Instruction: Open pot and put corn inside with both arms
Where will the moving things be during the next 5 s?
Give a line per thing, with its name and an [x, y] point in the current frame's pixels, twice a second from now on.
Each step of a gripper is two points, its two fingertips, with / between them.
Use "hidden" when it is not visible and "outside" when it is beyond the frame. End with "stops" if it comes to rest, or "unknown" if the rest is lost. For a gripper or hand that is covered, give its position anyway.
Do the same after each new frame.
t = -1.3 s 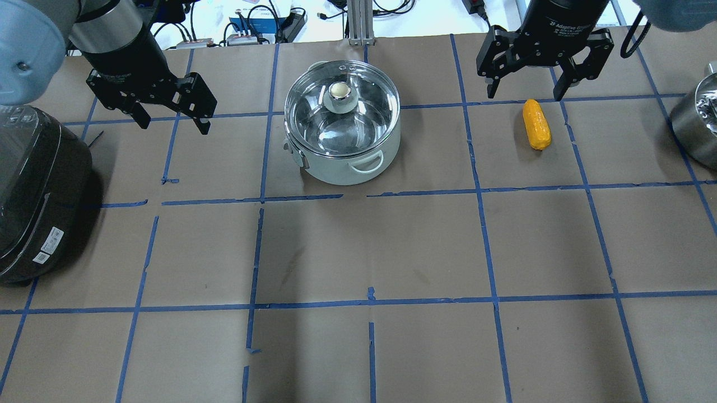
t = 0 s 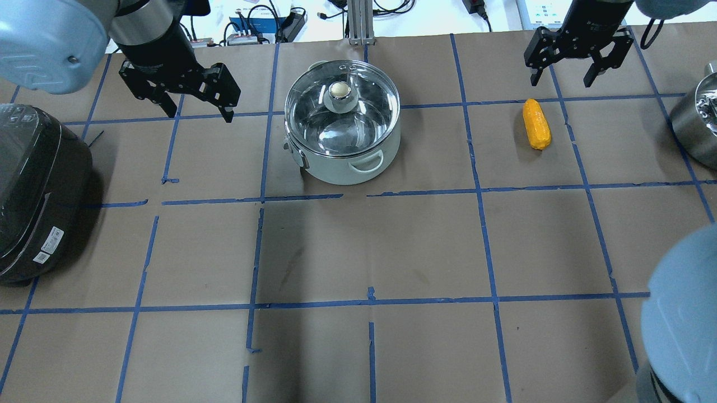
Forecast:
glass pot lid: [342, 107] [342, 107] [342, 107] [342, 107] [342, 107] [342, 107] [342, 107] [336, 103] [307, 86] [238, 90] [184, 101]
yellow corn cob: [537, 124] [537, 124] [536, 123] [536, 118] [564, 94] [582, 90] [586, 92] [582, 88] [557, 63] [455, 69] [363, 87]
robot's left gripper: [179, 115]/[231, 119] [262, 83]/[310, 86] [308, 83]/[354, 86] [314, 91]/[358, 94] [316, 94]/[359, 96] [317, 95]/[360, 97] [323, 97]/[356, 98] [327, 91]/[350, 92] [288, 71]/[314, 72] [194, 70]/[220, 71] [165, 91]/[188, 91]
robot's right gripper: [534, 84]/[583, 85] [519, 108]/[557, 107] [513, 133]/[546, 132] [523, 128]/[540, 127] [547, 99]/[567, 99] [567, 89]/[593, 88] [563, 97]/[588, 96] [564, 97]/[589, 95] [534, 66]/[558, 65] [421, 67]/[442, 65] [348, 93]/[367, 92]

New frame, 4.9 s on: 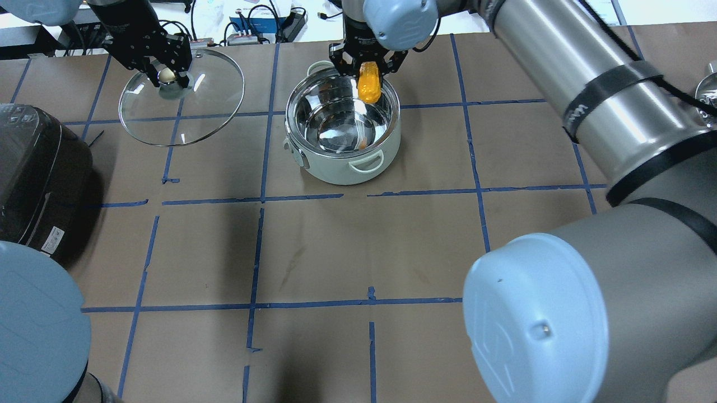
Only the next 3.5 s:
glass pot lid: [181, 96] [197, 120] [208, 135] [213, 147] [214, 151] stops
yellow corn cob: [369, 82] [342, 109] [344, 123] stops
robot's left gripper: [163, 87]/[186, 87] [180, 111]/[201, 112] [192, 127]/[212, 127] [199, 142]/[218, 142] [198, 142]/[223, 143] [177, 124]/[216, 124] [147, 124]/[196, 124] [136, 132]/[189, 132]
robot's right gripper: [357, 87]/[377, 86] [335, 114]/[353, 113] [335, 128]/[357, 126] [330, 108]/[372, 103] [391, 96]/[443, 93] [452, 121]/[508, 124] [462, 105]/[520, 108] [464, 105]/[521, 102]

